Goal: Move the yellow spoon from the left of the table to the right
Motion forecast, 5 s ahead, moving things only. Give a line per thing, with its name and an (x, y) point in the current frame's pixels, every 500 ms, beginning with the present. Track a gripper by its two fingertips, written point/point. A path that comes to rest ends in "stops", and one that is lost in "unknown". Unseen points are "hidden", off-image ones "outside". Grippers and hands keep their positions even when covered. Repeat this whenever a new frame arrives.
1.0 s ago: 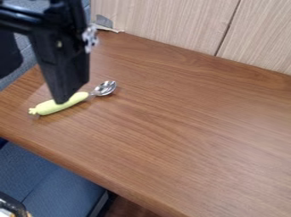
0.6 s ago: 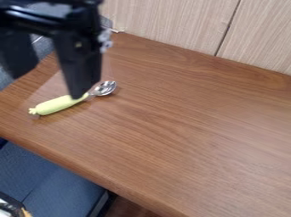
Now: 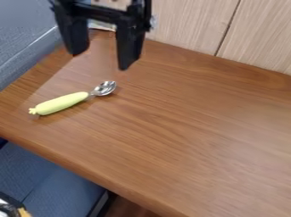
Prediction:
yellow-handled spoon: (71, 99) (71, 99) (71, 99) (71, 99) (71, 99) (78, 92) (90, 81) (102, 70) (167, 107) (219, 149) (220, 149)
black robot gripper: (78, 53)/(125, 68) (75, 72)/(108, 85) (50, 77)/(73, 92) (42, 84)/(59, 101) (50, 95)/(64, 109) (60, 92)/(72, 104) (72, 83)/(85, 94) (85, 74)/(98, 84) (148, 109)/(160, 121) (197, 145)/(209, 162) (193, 137)/(209, 165)

